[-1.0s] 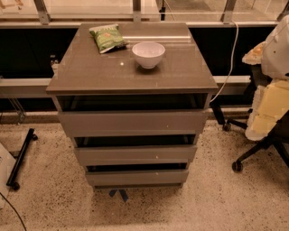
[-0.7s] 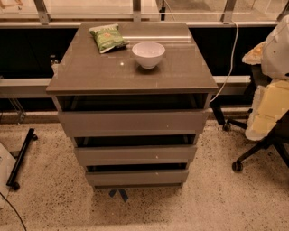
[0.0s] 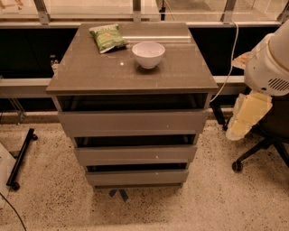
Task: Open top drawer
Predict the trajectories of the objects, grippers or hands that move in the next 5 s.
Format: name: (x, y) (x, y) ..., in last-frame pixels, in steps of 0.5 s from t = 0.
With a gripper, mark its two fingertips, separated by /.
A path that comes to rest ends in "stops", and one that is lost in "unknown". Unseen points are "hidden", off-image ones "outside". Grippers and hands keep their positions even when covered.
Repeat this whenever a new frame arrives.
robot gripper: (232, 137)/(233, 63) (220, 141)/(224, 71) (193, 150)/(203, 87) (184, 151)/(196, 94) (176, 153)/(188, 101) (167, 151)/(182, 105) (158, 146)/(177, 102) (155, 141)/(173, 103) (151, 137)/(168, 103) (153, 133)/(166, 110) (158, 127)/(163, 115)

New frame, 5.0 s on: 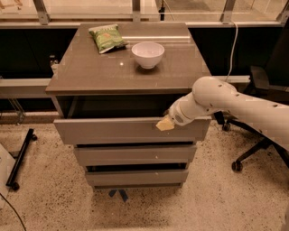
grey top drawer: (133, 120) (133, 120) (133, 121) (133, 121) (133, 123) (133, 126) (133, 130) stops
robot gripper: (158, 127)/(163, 115) (158, 128)/(163, 115) (156, 137)/(164, 114) (156, 148)/(166, 114) (161, 153)/(166, 119) (162, 147)/(164, 126) (163, 156)/(163, 135) (163, 159)/(165, 125) (164, 161)/(168, 118) (169, 165)/(174, 123) (173, 163)/(177, 134)

